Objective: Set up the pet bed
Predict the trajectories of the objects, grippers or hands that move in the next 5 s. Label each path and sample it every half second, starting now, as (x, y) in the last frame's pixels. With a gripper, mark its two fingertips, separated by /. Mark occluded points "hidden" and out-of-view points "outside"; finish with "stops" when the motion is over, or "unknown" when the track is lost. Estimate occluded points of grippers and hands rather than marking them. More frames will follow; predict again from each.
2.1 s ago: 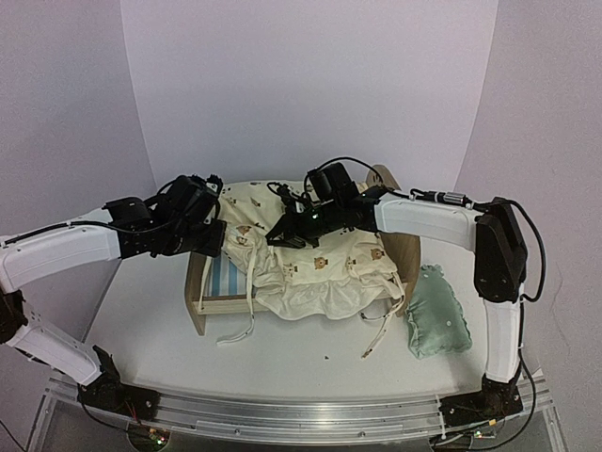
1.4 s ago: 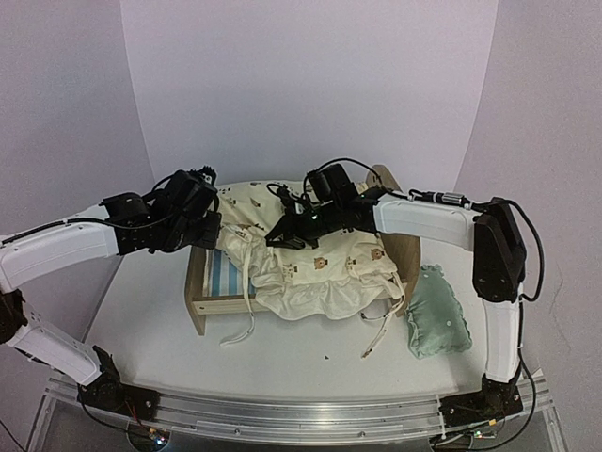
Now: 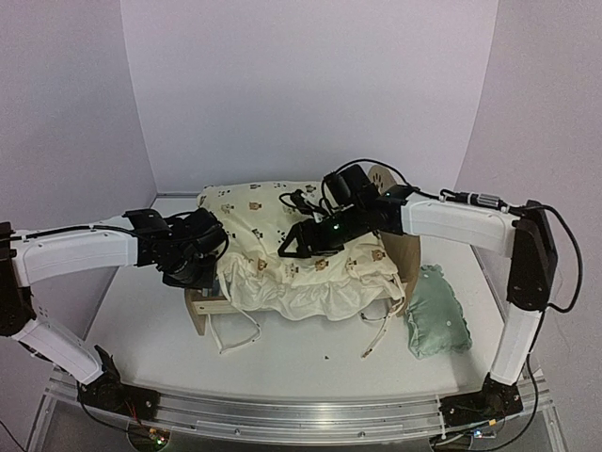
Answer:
robot's left gripper: (200, 279)/(200, 279) (201, 280)/(201, 280) (202, 280)/(202, 280) (204, 282)/(204, 282) (203, 282)/(203, 282) (201, 282)/(201, 282) (199, 282)/(199, 282) (199, 282)/(199, 282) (198, 283)/(200, 283) (188, 279)/(210, 281) (173, 281)/(199, 284)
robot's right gripper: (280, 255)/(297, 254) (229, 352)/(239, 337) (212, 351)/(224, 338) (204, 345)/(214, 335) (203, 341)/(203, 341) (200, 352)/(200, 352) (195, 349)/(209, 333) (195, 342)/(211, 328) (205, 336)/(205, 336) (213, 345)/(213, 345) (239, 363)/(239, 363)

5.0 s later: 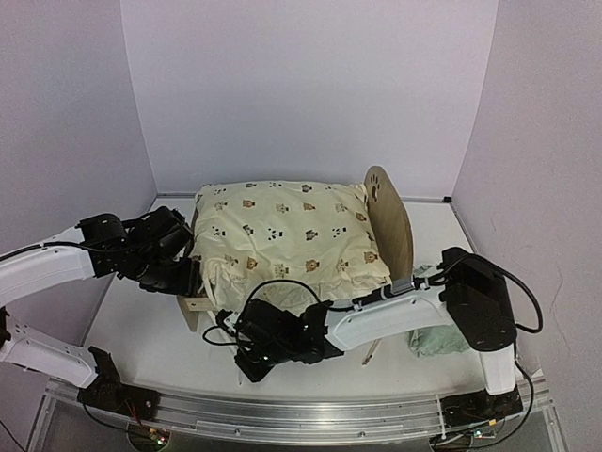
robot's left gripper: (173, 281)/(199, 284) (172, 286)/(199, 289) (190, 307)/(211, 312) (212, 351)/(234, 361) (223, 361)/(239, 369) (226, 376)/(238, 382) (227, 379)/(227, 379) (208, 345)/(208, 345) (195, 329)/(195, 329) (199, 326)/(199, 326) (201, 326)/(201, 326)
robot's right gripper: (239, 363)/(239, 363) (266, 368)/(266, 368) (273, 367)/(273, 367) (272, 365)/(273, 365) (278, 355)/(278, 355) (276, 361)/(277, 361) (274, 364)/(274, 364) (248, 379)/(248, 379) (251, 379)/(254, 377) (242, 365)/(259, 355) (224, 332)/(236, 326)

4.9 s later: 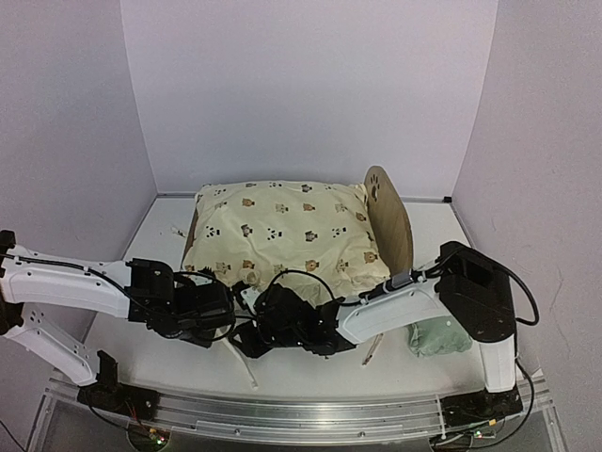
robot's left gripper: (199, 326)/(199, 326) (203, 326)/(203, 326) (204, 328)/(204, 328) (205, 318)/(205, 318) (213, 317)/(213, 317) (214, 320)/(214, 320) (215, 319)/(215, 319) (210, 320)/(210, 320) (215, 316)/(215, 316) stops
robot's right gripper: (231, 339)/(243, 333) (221, 328)/(232, 322) (225, 319)/(227, 319) (233, 329)/(233, 329) (233, 332)/(233, 332) (239, 342)/(246, 335) (231, 318)/(234, 316) (225, 324)/(229, 320) (230, 319)/(234, 316) (227, 321)/(233, 315) (224, 318)/(233, 312)

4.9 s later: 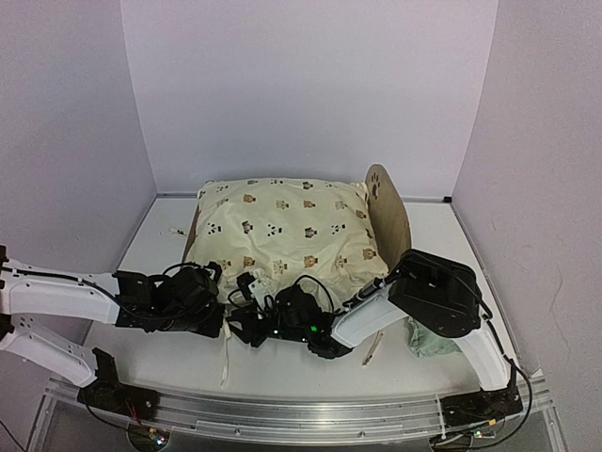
robot's left gripper: (219, 317)/(219, 317) (220, 319)/(220, 319) (204, 322)/(233, 330) (220, 345)/(240, 353) (230, 354)/(240, 357) (233, 353)/(233, 353) (210, 330)/(210, 330) (194, 303)/(194, 303) (173, 263)/(173, 263) (155, 254)/(155, 254) (156, 254)/(157, 254)
robot's right gripper: (225, 319)/(234, 313) (225, 311)/(227, 310) (229, 308)/(229, 308) (230, 308)/(230, 308) (233, 309)/(233, 309) (240, 318)/(240, 318) (255, 325)/(255, 325) (264, 329)/(264, 329) (269, 336)/(269, 336) (274, 341)/(274, 341) (279, 342)/(284, 339)

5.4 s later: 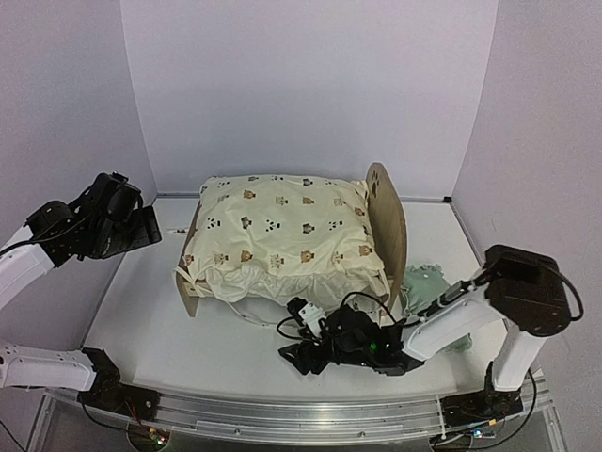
cream bear-print cushion with ties: (284, 240) (284, 240) (284, 240) (276, 243) (251, 250) (230, 254) (222, 255) (222, 255) stops
wooden pet bed frame: (293, 246) (293, 246) (293, 246) (284, 248) (259, 255) (238, 257) (229, 258) stops
robot's left gripper: (120, 237)/(156, 225) (157, 231)/(192, 226) (172, 235)/(204, 232) (175, 240)/(201, 237) (176, 237)/(201, 235) (190, 234)/(216, 234) (241, 249)/(263, 258) (301, 277)/(318, 295) (307, 287)/(309, 288) (304, 275)/(304, 275) (292, 251)/(292, 251)
robot's right gripper: (280, 350)/(299, 333) (331, 257)/(369, 237) (394, 223)/(421, 216) (391, 233)/(396, 233) (359, 238)/(365, 238) (313, 260)/(340, 253) (356, 257)/(391, 245) (374, 285)/(404, 272) (371, 301)/(397, 286) (349, 314)/(366, 301) (308, 314)/(323, 302)

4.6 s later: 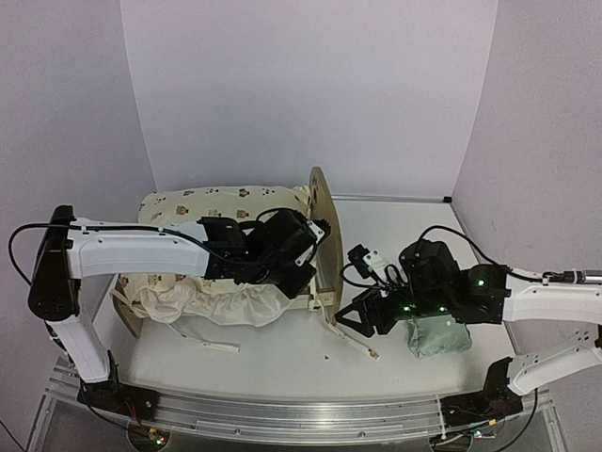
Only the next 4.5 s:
robot's left gripper: (301, 270)/(301, 270) (289, 246)/(289, 246) (282, 231)/(282, 231) (282, 229)/(282, 229) (278, 220)/(278, 220) (278, 220)/(278, 220) (278, 221)/(278, 221) (280, 225)/(280, 225) (281, 226)/(281, 226) (282, 230)/(282, 230)
robot's right gripper: (337, 317)/(353, 304) (298, 308)/(314, 298) (287, 302)/(304, 291) (288, 288)/(291, 286) (297, 272)/(308, 264) (302, 280)/(316, 269) (310, 260)/(310, 260) (313, 214)/(313, 214) (316, 215)/(316, 215) (315, 241)/(325, 234)

